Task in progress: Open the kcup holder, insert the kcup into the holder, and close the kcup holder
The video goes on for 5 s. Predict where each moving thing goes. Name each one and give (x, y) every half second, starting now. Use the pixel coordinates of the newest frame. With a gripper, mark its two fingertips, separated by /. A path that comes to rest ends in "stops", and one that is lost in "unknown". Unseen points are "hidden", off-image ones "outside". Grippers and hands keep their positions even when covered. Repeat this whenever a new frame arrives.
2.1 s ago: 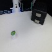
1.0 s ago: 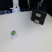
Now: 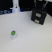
black K-cup holder drawer with silver handle: (39, 12) (39, 12) (39, 12) (39, 12) (39, 12) (39, 13) (39, 14) (39, 15) (38, 17) (38, 18) (38, 18)
robot gripper with teal finger pads: (35, 7)/(42, 9) (35, 10)/(42, 13) (35, 14)/(42, 16) (35, 16)/(42, 17) (35, 16)/(41, 17) (36, 16)/(41, 17) (35, 18)/(40, 19) (34, 20)/(40, 22) (34, 23)/(39, 25) (33, 24)/(39, 27) (32, 24)/(39, 28)

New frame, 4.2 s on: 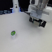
black K-cup holder drawer with silver handle: (38, 18) (38, 18) (38, 19) stops
robot gripper with teal finger pads: (33, 23)/(39, 26) (32, 24)/(39, 27) (31, 24)/(39, 28) (30, 24)/(38, 29) (26, 23)/(33, 31) (24, 23)/(27, 33) (20, 24)/(22, 35) (17, 27)/(16, 37) (14, 30)/(12, 39) (14, 31)/(12, 40) (14, 30)/(13, 39)

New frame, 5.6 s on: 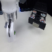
white K-cup with green lid: (13, 35) (14, 35) (14, 35) (15, 31) (21, 21) (27, 13) (31, 12) (35, 10) (39, 8) (39, 11) (38, 13)
robot gripper with teal finger pads: (14, 31)/(13, 37) (14, 31)/(13, 36) (14, 31)/(13, 36) (15, 28)/(15, 32) (20, 18)/(21, 22) (26, 10)/(28, 13) (29, 8)/(33, 11) (33, 7)/(37, 9) (37, 5)/(41, 6) (37, 8)/(41, 9) (37, 11)/(41, 12)

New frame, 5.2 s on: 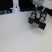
white K-cup with green lid: (38, 14) (38, 14) (38, 16) (38, 17) (38, 17) (38, 17) hidden hidden hidden hidden hidden
black K-cup holder drawer with silver handle: (38, 19) (38, 19) (38, 19) (38, 19) (38, 19) (38, 19) (38, 19) (38, 19) (38, 19) (38, 19) (38, 18)
robot gripper with teal finger pads: (36, 12)/(41, 13) (36, 12)/(41, 13) (36, 14)/(41, 15) (36, 14)/(41, 16) (35, 13)/(43, 16) (34, 13)/(42, 16) (33, 16)/(42, 18) (32, 20)/(42, 23) (32, 24)/(41, 28) (33, 26)/(41, 27) (34, 26)/(41, 26)

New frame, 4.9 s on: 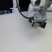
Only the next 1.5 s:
black K-cup holder drawer with silver handle: (38, 18) (39, 16) (39, 14) (39, 12)
robot gripper with teal finger pads: (33, 26)/(41, 26) (36, 25)/(43, 24) (39, 21)/(44, 20) (40, 18)/(45, 17)

